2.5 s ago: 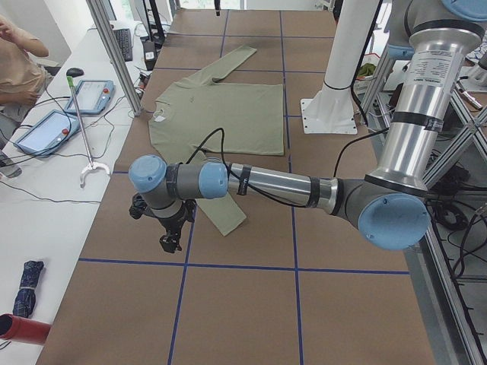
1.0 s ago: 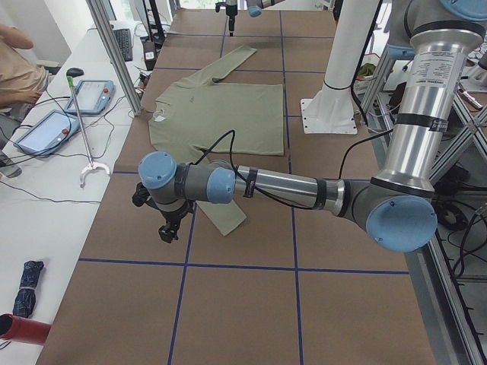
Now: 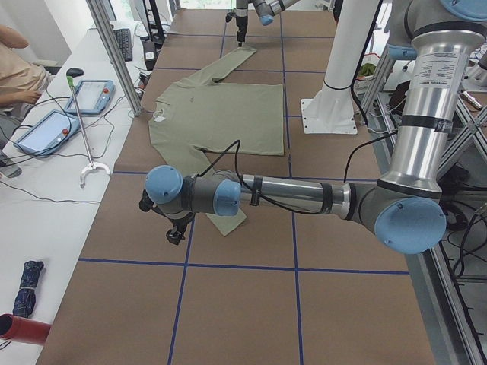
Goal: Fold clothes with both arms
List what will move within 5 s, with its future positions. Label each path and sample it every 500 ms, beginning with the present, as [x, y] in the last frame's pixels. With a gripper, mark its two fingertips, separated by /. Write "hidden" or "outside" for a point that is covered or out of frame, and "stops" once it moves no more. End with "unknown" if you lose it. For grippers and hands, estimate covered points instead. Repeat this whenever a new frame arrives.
robot's left gripper: [182, 237]/[196, 213] [182, 237]/[196, 212] [182, 234]/[196, 210] [181, 231]/[195, 207] [180, 227]/[195, 203] [179, 225]/[194, 201] [179, 224]/[194, 201] [180, 224]/[195, 201] [192, 214]/[203, 193] [207, 233]/[214, 213] [217, 238]/[223, 219]
robot's right gripper: [241, 48]/[244, 43] [243, 49]/[245, 45] [245, 48]/[245, 47] [242, 46]/[242, 45] [221, 59]/[221, 59] [196, 92]/[197, 92] [205, 118]/[205, 118] [206, 128]/[209, 126] [201, 118]/[210, 115] [200, 89]/[208, 88] [203, 75]/[210, 75]

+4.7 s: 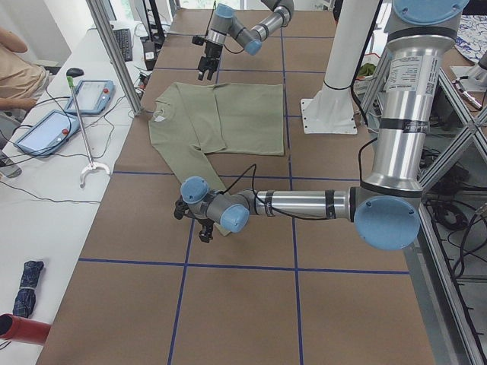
olive green long-sleeve shirt: [211, 132] [211, 132] [211, 132] [211, 131] [211, 129] [211, 126] [212, 123] [213, 119] stops
robot's left gripper: [211, 238]/[217, 217] [219, 237]/[225, 218] [222, 238]/[228, 222] [225, 236]/[228, 228] [231, 217]/[231, 217] [233, 165]/[233, 165] [211, 101]/[211, 100] [202, 72]/[202, 72] [213, 69]/[213, 67] [214, 72]/[213, 59] [216, 102]/[215, 87]
robot's right gripper: [201, 80]/[209, 80] [203, 74]/[211, 74] [205, 74]/[213, 74] [206, 74]/[213, 73] [206, 72]/[213, 72] [210, 56]/[216, 55] [211, 33]/[216, 32] [214, 28]/[219, 26] [215, 29]/[219, 26] [214, 34]/[220, 32] [225, 56]/[233, 54]

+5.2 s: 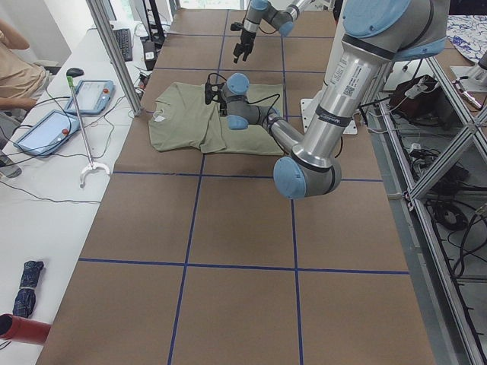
robot's left gripper: [221, 113]/[221, 98] [231, 122]/[232, 106] [233, 123]/[234, 105] [233, 123]/[234, 105] [233, 122]/[234, 105] [234, 122]/[234, 104] [234, 122]/[234, 104] [242, 129]/[239, 111] [265, 140]/[260, 124] [277, 152]/[272, 139] [280, 158]/[275, 147]
robot's right gripper: [239, 65]/[247, 63] [268, 80]/[275, 76] [276, 84]/[283, 80] [277, 86]/[284, 81] [278, 87]/[284, 83] [279, 88]/[283, 84] [281, 86]/[281, 86] [281, 85]/[281, 85] [281, 82]/[281, 82] stops

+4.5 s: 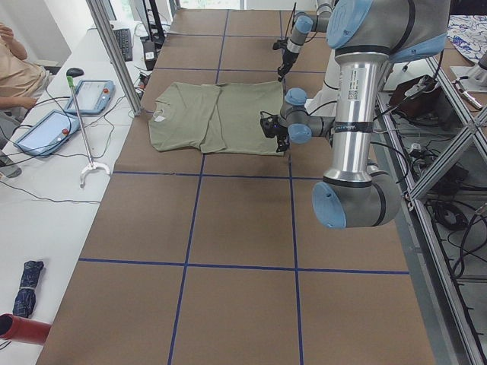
olive green long-sleeve shirt: [217, 119] [217, 119] [217, 119] [217, 118] [219, 117] [226, 114] [228, 114] [222, 115] [211, 117] [207, 117] [202, 117]
robot's left gripper: [277, 153]/[272, 140] [280, 157]/[275, 147] [281, 157]/[277, 148] [281, 155]/[279, 151] [283, 149]/[283, 149] [298, 136]/[298, 136] [299, 127]/[298, 126] [273, 119]/[273, 119] [230, 127]/[230, 127] [201, 133]/[201, 133] [180, 143]/[180, 142]
robot's right gripper: [280, 82]/[280, 81] [280, 81]/[280, 81] [279, 82]/[280, 82] [279, 82]/[280, 82] [279, 82]/[280, 81] [286, 75]/[286, 75] [288, 63]/[288, 63] [274, 60]/[274, 60] [238, 62]/[238, 62] [208, 66]/[208, 65] [189, 72]/[189, 72]

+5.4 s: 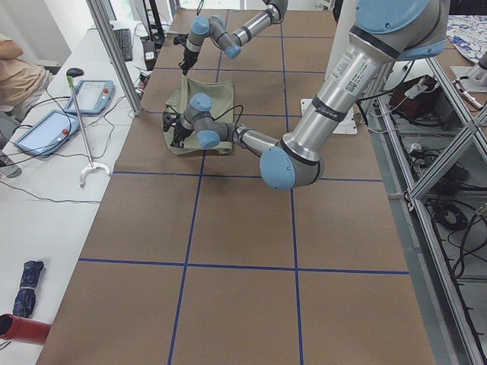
olive green long-sleeve shirt: [199, 116] [199, 116] [199, 117] [199, 118] [199, 119] [199, 119] [203, 117] [209, 112] [218, 108] [230, 105] [243, 101]
robot's left gripper: [173, 146]/[173, 145] [171, 146]/[171, 146] [171, 147]/[171, 141] [183, 137]/[183, 127] [190, 134]/[190, 124] [190, 134]/[191, 124] [190, 135]/[191, 125] [190, 133]/[191, 123] [196, 125]/[196, 112] [213, 117]/[211, 104] [231, 123]/[227, 110]
robot's right gripper: [186, 75]/[186, 75] [185, 76]/[185, 76] [180, 76]/[185, 74] [199, 73]/[205, 71] [219, 77]/[226, 75] [225, 83]/[231, 81] [227, 83]/[232, 82] [232, 81]/[233, 81] [264, 73]/[264, 73] [299, 70]/[300, 70] [289, 69]/[295, 65]

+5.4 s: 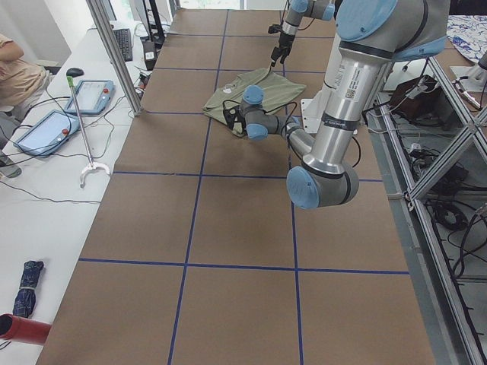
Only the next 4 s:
olive green long-sleeve shirt: [252, 98] [252, 98] [252, 98] [251, 98] [250, 99] [237, 106] [226, 111] [221, 114] [220, 114]
robot's left gripper: [242, 132]/[237, 121] [245, 135]/[242, 127] [245, 135]/[243, 129] [244, 136]/[242, 130] [234, 134]/[234, 134] [194, 128]/[194, 128] [168, 124]/[168, 124] [167, 130]/[167, 121] [180, 133]/[180, 122]
robot's right gripper: [274, 67]/[282, 64] [270, 69]/[278, 67] [270, 70]/[278, 67] [270, 69]/[278, 67] [270, 69]/[278, 67] [269, 71]/[277, 69] [266, 74]/[275, 72] [263, 80]/[271, 78] [265, 94]/[269, 87]

